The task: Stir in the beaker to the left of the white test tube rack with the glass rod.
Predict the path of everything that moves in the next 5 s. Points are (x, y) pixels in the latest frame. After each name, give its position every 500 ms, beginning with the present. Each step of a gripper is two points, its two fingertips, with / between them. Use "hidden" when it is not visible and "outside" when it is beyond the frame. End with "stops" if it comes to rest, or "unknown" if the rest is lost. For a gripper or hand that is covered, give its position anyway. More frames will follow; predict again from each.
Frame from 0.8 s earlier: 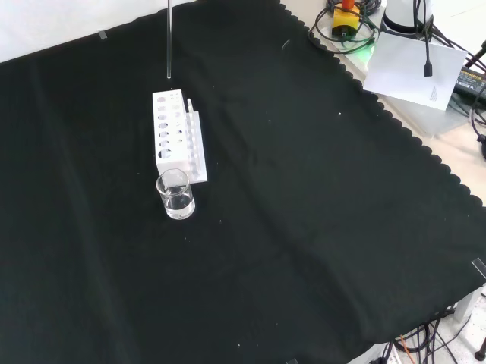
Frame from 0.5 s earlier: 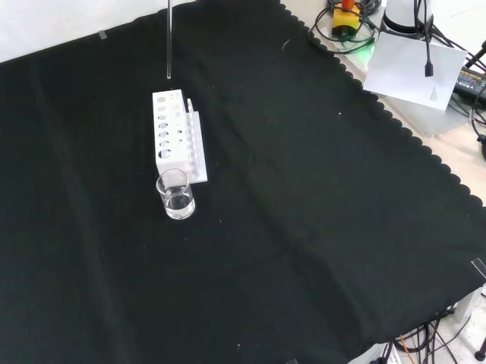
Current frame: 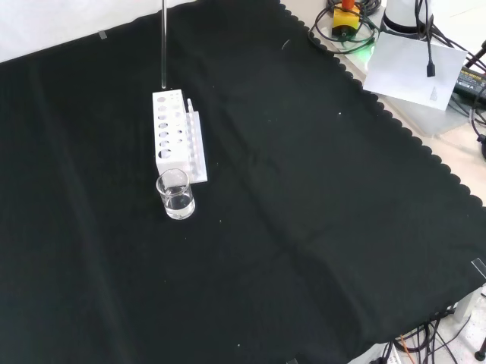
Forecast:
glass rod: (164, 28) (164, 61) (168, 86) (171, 108) (170, 120) (172, 138) (176, 158) (177, 165) (161, 152) (164, 156) (167, 159)
robot gripper: outside (156, 20)/(172, 20) (159, 46)/(176, 45) (162, 69)/(179, 68) (160, 83)/(177, 81) (162, 104)/(178, 101) (166, 128)/(181, 123) (167, 137)/(182, 132) (150, 123)/(166, 118) (153, 126)/(169, 122) (157, 130)/(172, 125)

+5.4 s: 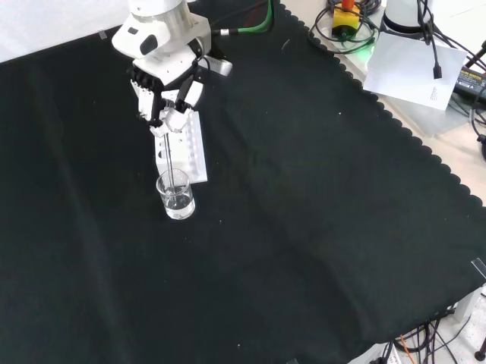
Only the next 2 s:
glass rod: (169, 162) (179, 154) (165, 162) (169, 160) (172, 158)
robot gripper: (159, 133)/(175, 128) (169, 124)/(184, 118) (154, 133)/(170, 128) (158, 131)/(173, 126) (161, 128)/(176, 124)

